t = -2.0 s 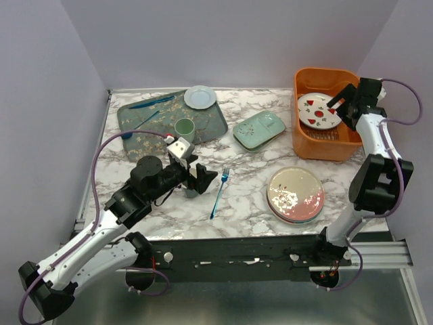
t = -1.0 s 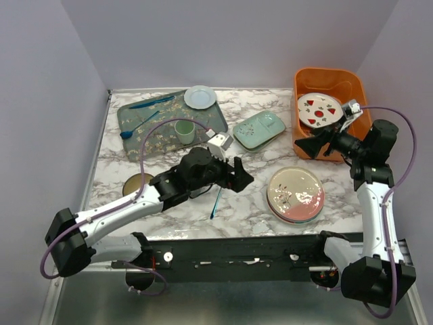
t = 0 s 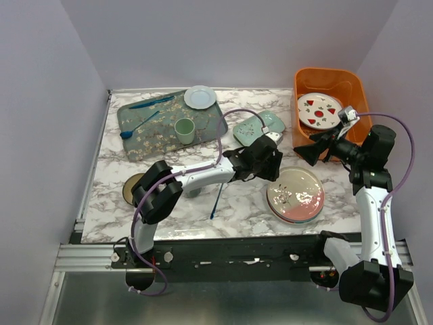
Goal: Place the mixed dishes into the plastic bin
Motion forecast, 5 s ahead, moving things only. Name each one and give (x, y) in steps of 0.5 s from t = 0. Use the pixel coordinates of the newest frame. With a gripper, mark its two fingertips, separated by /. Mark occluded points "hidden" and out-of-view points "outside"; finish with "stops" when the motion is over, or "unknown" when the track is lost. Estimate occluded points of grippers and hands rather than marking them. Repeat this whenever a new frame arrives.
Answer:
cream and pink plate with twig pattern: (296, 194) (296, 194) (296, 194) (295, 193) (289, 192) (283, 191) (281, 190) (281, 190) (281, 190) stops
robot's left gripper: (266, 171)/(278, 175) (268, 177)/(275, 180) (270, 180)/(273, 181) (272, 178)/(272, 178) (265, 175)/(265, 175) (257, 174)/(257, 174) stops
robot's right gripper: (296, 147)/(310, 136) (297, 147)/(311, 136) (297, 147)/(312, 136) (298, 146)/(313, 136) (298, 147)/(312, 138) (296, 156)/(307, 147) (289, 167)/(298, 157) (264, 200)/(268, 178) (265, 212)/(267, 189) (266, 209)/(267, 198) (270, 206)/(271, 205)

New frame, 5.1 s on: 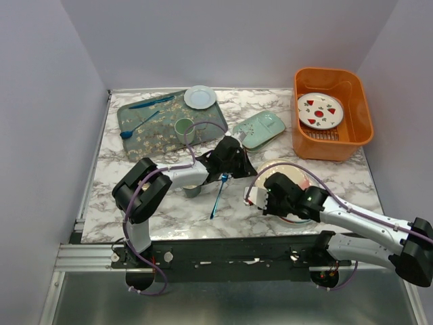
cream and pink plate with twig pattern: (283, 187) (285, 187) (285, 187) (285, 188) (283, 189) (282, 188) (282, 185) (280, 179) (269, 167) (264, 163) (265, 161)
robot's left gripper: (257, 173)/(257, 173) (256, 176)/(264, 174) (255, 182)/(266, 179) (256, 183)/(267, 180) (257, 184)/(264, 180) (262, 177)/(262, 176) (262, 175)/(262, 175) (257, 168)/(257, 168) (243, 159)/(243, 159) (238, 156)/(238, 156) (239, 154)/(239, 154)
robot's right gripper: (271, 207)/(271, 205) (271, 208)/(271, 207) (270, 208)/(271, 207) (270, 206)/(270, 206) (270, 205)/(270, 205) (269, 207)/(269, 206) (268, 208)/(270, 197) (273, 183)/(287, 161) (292, 153)/(308, 148) (286, 156)/(292, 156) (283, 157)/(284, 158)

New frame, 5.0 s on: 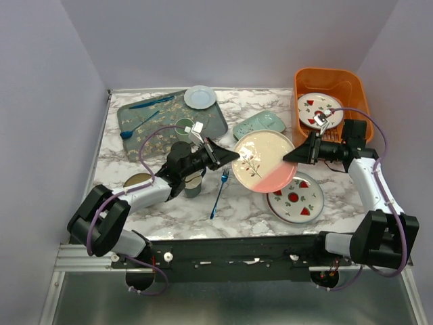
cream and pink plate with twig pattern: (265, 161) (273, 150) (291, 122) (309, 91) (325, 88) (331, 95) (329, 102) (326, 102) (323, 104) (322, 106) (321, 108)
robot's left gripper: (239, 154)/(239, 154) (232, 147)/(238, 143) (194, 138)/(208, 138) (180, 155)/(197, 156) stops
robot's right gripper: (283, 157)/(284, 158) (290, 149)/(291, 149) (310, 125)/(311, 125) (326, 99)/(326, 100) (337, 100)/(337, 102) (341, 103)/(341, 106) (338, 110)/(339, 113) (336, 108)/(337, 110) (335, 104)/(336, 112) (332, 103)/(335, 117) (330, 103)/(336, 120)

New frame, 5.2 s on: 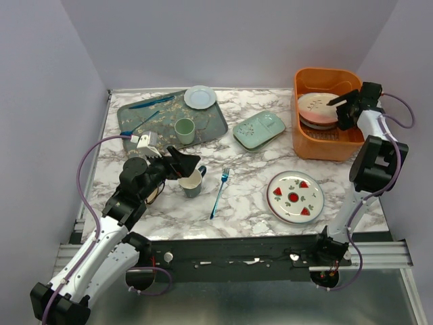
robot's left gripper: (182, 157)/(198, 156) (182, 157)/(198, 156) (182, 157)/(198, 156) (181, 157)/(198, 156) (180, 156)/(197, 156) (182, 156)/(198, 157) (193, 155)/(208, 158) (224, 167)/(239, 174) (249, 179)/(265, 186) (250, 184)/(266, 191) (247, 187)/(263, 194)
robot's right gripper: (329, 105)/(336, 123) (328, 106)/(337, 124) (328, 108)/(339, 126) (328, 110)/(339, 128) (331, 108)/(343, 126) (329, 108)/(342, 125) (319, 107)/(335, 118) (299, 134)/(312, 126) (295, 157)/(306, 141) (304, 172)/(313, 164) (310, 185)/(318, 179)

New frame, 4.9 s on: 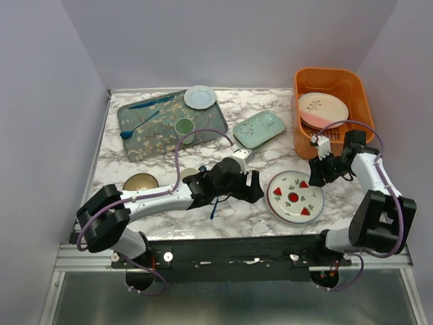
white plate with watermelon pattern: (296, 196) (296, 196) (296, 196) (296, 196) (296, 198) (296, 199) (295, 198) (295, 196) (296, 196) (292, 192) (286, 184)
robot's left gripper: (247, 187)/(263, 194) (247, 187)/(263, 194) (247, 187)/(263, 194) (247, 187)/(263, 194) (247, 187)/(263, 194) (249, 187)/(265, 194) (259, 177)/(274, 183) (266, 180)/(278, 186) (273, 183)/(280, 187) (273, 184)/(273, 184) (260, 177)/(260, 177)
robot's right gripper: (309, 184)/(318, 178) (311, 186)/(317, 181) (313, 187)/(320, 182) (317, 190)/(321, 187) (318, 187)/(318, 187) (317, 182)/(317, 182) (315, 178)/(315, 178) (314, 174)/(314, 174) (313, 173)/(313, 173) (313, 172)/(313, 172) (306, 166)/(315, 155)

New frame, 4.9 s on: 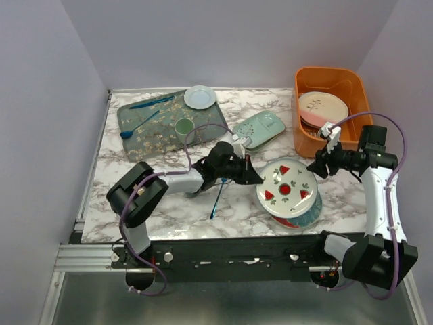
white plate with watermelon pattern: (287, 188) (282, 170) (278, 160) (285, 148) (291, 136) (304, 110) (320, 100) (328, 100) (334, 99) (332, 101) (327, 104)
robot's left gripper: (263, 180)/(263, 180) (256, 166)/(256, 166) (252, 159)/(252, 159) (250, 155)/(251, 155) (219, 135)/(234, 135) (197, 147)/(215, 148) (197, 156)/(214, 158) stops
robot's right gripper: (307, 168)/(315, 158) (302, 163)/(313, 155) (296, 161)/(303, 158) (298, 157)/(298, 157) (309, 143)/(309, 143) (323, 121)/(323, 122) (335, 113)/(336, 113) (340, 113)/(340, 114) (342, 113)/(342, 114) (339, 111)/(340, 112) (334, 112)/(335, 115)

